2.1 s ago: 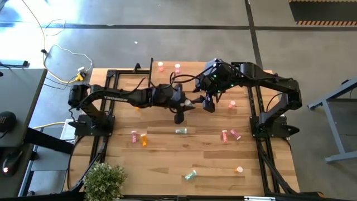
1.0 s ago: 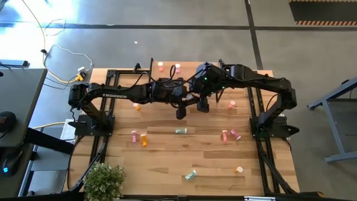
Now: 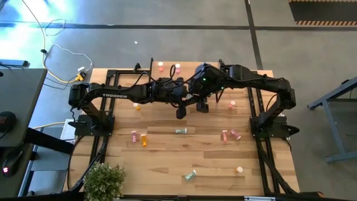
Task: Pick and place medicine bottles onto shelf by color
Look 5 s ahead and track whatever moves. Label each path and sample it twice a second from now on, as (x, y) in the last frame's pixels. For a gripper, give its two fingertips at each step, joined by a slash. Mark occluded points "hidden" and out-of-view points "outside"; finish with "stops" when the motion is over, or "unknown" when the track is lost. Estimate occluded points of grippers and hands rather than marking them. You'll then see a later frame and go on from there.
green bottle with white cap: (190, 98) (190, 98) (190, 97) (191, 96) (193, 95) (193, 96) (193, 96) (193, 96) (193, 96) (197, 92) (205, 57)
robot's left gripper: (197, 98)/(197, 102) (196, 98)/(197, 102) (196, 97)/(197, 101) (196, 96)/(197, 100) (196, 96)/(197, 100) (196, 97)/(196, 100) (196, 97)/(196, 100) (196, 96)/(197, 100) (196, 96)/(197, 101) (187, 87)/(188, 96) (177, 77)/(180, 86)
robot's right gripper: (189, 99)/(189, 96) (189, 98)/(190, 95) (191, 97)/(191, 93) (192, 96)/(193, 93) (195, 96)/(195, 92) (193, 97)/(194, 91) (193, 97)/(194, 92) (192, 98)/(193, 93) (192, 97)/(193, 93) (195, 90)/(196, 86) (201, 56)/(204, 53)

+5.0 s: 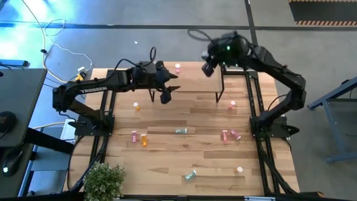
green bottle with white cap: (205, 57) hidden hidden hidden hidden hidden hidden hidden (196, 69) stops
robot's left gripper: (177, 77)/(180, 86) (172, 67)/(175, 75) (169, 63)/(173, 71) (169, 62)/(173, 70) (169, 62)/(173, 70) (169, 62)/(173, 70) (168, 63)/(172, 71) (160, 67)/(164, 75) (152, 91)/(156, 98) (147, 114)/(153, 119) (141, 131)/(149, 133)
robot's right gripper: (201, 56)/(204, 53) (193, 64)/(195, 61) (193, 69)/(195, 66) (192, 70)/(193, 68) (194, 70)/(196, 68) (194, 71)/(197, 67) (196, 67)/(200, 62) (200, 61)/(204, 57) (206, 56)/(210, 53) (208, 60)/(212, 56) (210, 63)/(214, 59)

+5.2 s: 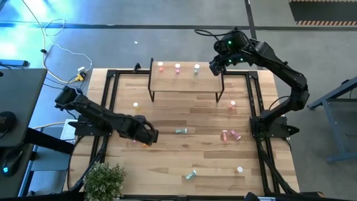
orange bottle with white cap: (144, 140) hidden hidden hidden hidden hidden hidden (179, 103) (179, 95) (179, 93) (179, 92)
robot's left gripper: (140, 135)/(148, 137) (139, 140)/(147, 140) (140, 143)/(148, 142) (141, 143)/(148, 142) (144, 142)/(147, 142) (157, 139)/(159, 140) (172, 119)/(173, 121) (180, 105)/(181, 108) (182, 96)/(183, 99) stops
robot's right gripper: (210, 63)/(214, 59) (210, 63)/(214, 59) (210, 63)/(214, 59) (210, 63)/(214, 59) (210, 63)/(214, 59) (205, 77)/(206, 73) (198, 91)/(197, 84) (190, 99)/(188, 90) (182, 96)/(181, 87) (178, 95)/(177, 86) (178, 93)/(178, 87)

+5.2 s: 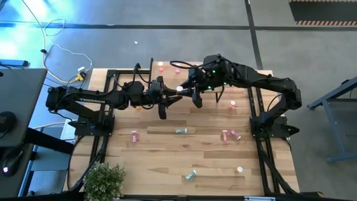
orange bottle with white cap: (179, 92) (179, 91) (188, 76) (213, 55) (211, 64) (212, 69) stops
robot's left gripper: (182, 94)/(183, 97) (182, 93)/(183, 98) (181, 88)/(183, 97) (176, 74)/(180, 82) (173, 68)/(177, 75) (172, 68)/(177, 75) (172, 68)/(177, 75) (171, 66)/(176, 73) (171, 66)/(176, 73) (171, 66)/(176, 73) (172, 70)/(176, 77)
robot's right gripper: (178, 92)/(178, 88) (178, 92)/(178, 88) (186, 77)/(187, 74) (211, 56)/(213, 53) (209, 65)/(211, 63) (210, 69)/(212, 68) (210, 71)/(213, 68) (211, 71)/(213, 69) (210, 72)/(214, 68) (215, 69)/(219, 65) (216, 95)/(220, 94)

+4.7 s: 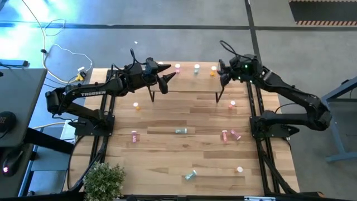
coral pink bottle with white cap: (225, 136) (225, 136) (225, 136) (225, 136) (225, 136) (221, 135) (213, 133) (204, 131) (198, 130) (192, 128) (187, 126)
robot's left gripper: (171, 66)/(176, 73) (172, 73)/(176, 80) (172, 76)/(175, 82) (172, 78)/(176, 84) (172, 78)/(176, 84) (172, 78)/(176, 84) (172, 78)/(176, 85) (172, 89)/(173, 97) (172, 106)/(171, 112) (174, 115)/(173, 122) (179, 116)/(179, 123)
robot's right gripper: (217, 73)/(221, 70) (218, 108)/(221, 107) (225, 125)/(231, 124) (224, 135)/(230, 133) (223, 138)/(228, 136) (223, 140)/(229, 138) (223, 141)/(226, 140) (210, 140)/(212, 139) (191, 127)/(192, 126) (186, 124)/(187, 121) (187, 128)/(187, 126)

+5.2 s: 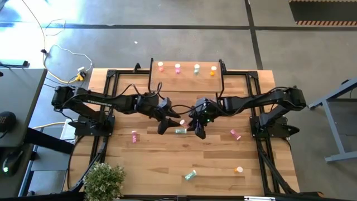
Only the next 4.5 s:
coral pink bottle with white cap: (185, 125) (185, 125) (185, 124) (185, 124) (184, 124) (183, 121) (177, 108) (165, 85) (158, 75) (161, 78)
robot's left gripper: (180, 118)/(181, 125) (183, 119)/(184, 126) (184, 120)/(184, 125) (184, 121)/(185, 124) (184, 121)/(184, 124) (182, 120)/(183, 123) (178, 107)/(178, 111) (164, 80)/(165, 83) (156, 73)/(157, 77) (160, 77)/(161, 80)
robot's right gripper: (187, 130)/(187, 127) (187, 131)/(187, 128) (187, 130)/(187, 127) (187, 130)/(187, 127) (187, 130)/(187, 127) (188, 126)/(189, 119) (189, 119)/(190, 113) (188, 115)/(190, 109) (188, 112)/(191, 106) (188, 111)/(191, 105)

